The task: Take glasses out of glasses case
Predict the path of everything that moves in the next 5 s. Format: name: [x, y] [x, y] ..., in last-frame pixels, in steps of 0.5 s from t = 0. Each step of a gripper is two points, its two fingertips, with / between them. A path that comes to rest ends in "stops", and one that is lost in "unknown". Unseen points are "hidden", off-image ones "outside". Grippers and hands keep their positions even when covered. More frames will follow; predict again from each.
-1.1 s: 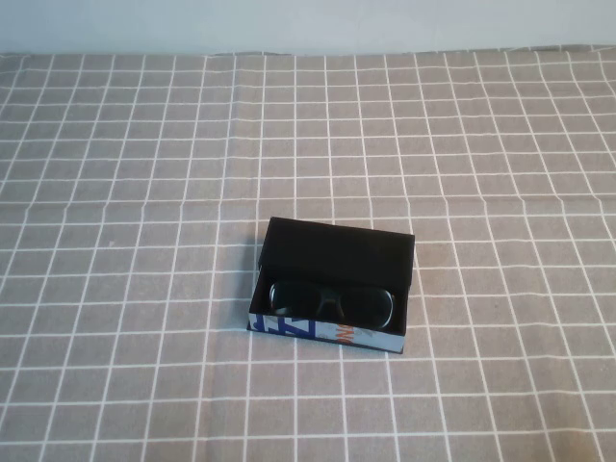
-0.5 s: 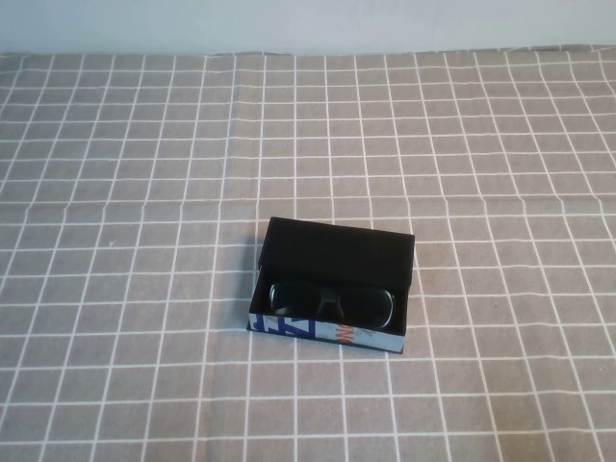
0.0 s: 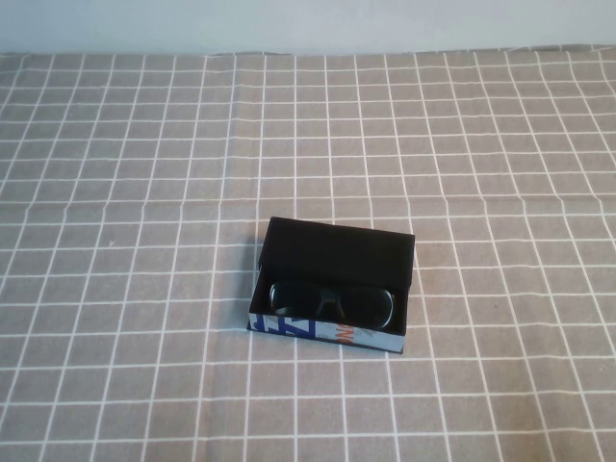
black glasses: [331, 304] [331, 304] [331, 304] [332, 306] [333, 310] [334, 314] [345, 289] [467, 265] [499, 331] [508, 359] [501, 361]
robot's right gripper: outside outside [514, 199]/[514, 199] [377, 303]/[377, 303] [327, 316]/[334, 288] [329, 319]/[335, 294] [332, 297]/[334, 291] [457, 261]/[464, 258] [518, 366]/[525, 365] [496, 346]/[524, 346] outside

